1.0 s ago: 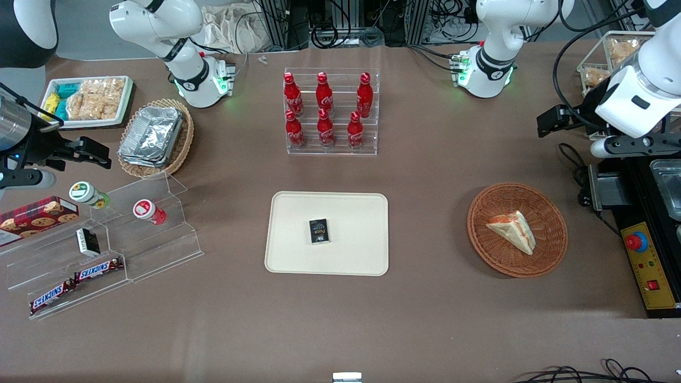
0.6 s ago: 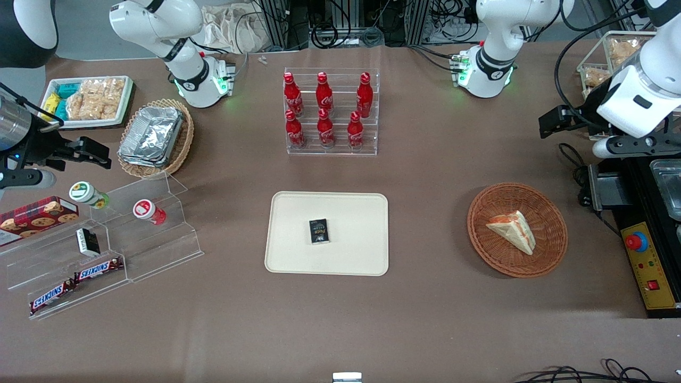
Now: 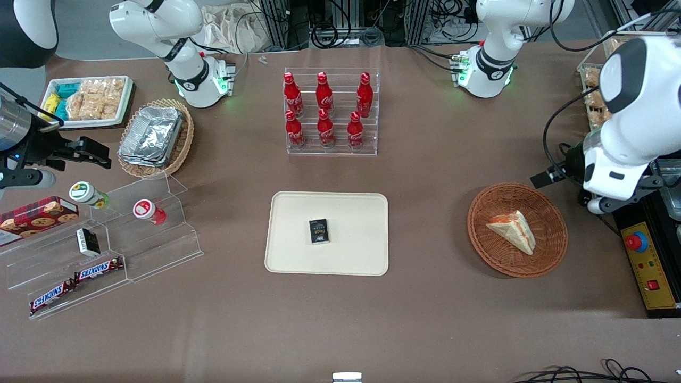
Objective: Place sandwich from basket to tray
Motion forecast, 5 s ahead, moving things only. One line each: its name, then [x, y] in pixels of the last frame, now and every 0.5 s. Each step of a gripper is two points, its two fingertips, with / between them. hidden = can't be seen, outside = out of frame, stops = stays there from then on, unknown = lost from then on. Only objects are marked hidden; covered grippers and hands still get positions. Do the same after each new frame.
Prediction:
triangular sandwich: [513, 230] [513, 230] [513, 230] [516, 229] [489, 219] [424, 200] [378, 206] [374, 222] [377, 227] stops
gripper: [538, 191]/[570, 174] [525, 225]/[543, 201] [509, 239]/[524, 216] [514, 237]/[521, 225] [513, 215]/[517, 209] [419, 190]/[425, 188] [377, 197]/[383, 196] [372, 216]/[377, 216] [371, 228]/[385, 228] [372, 236]/[401, 231] [427, 208]/[462, 201]

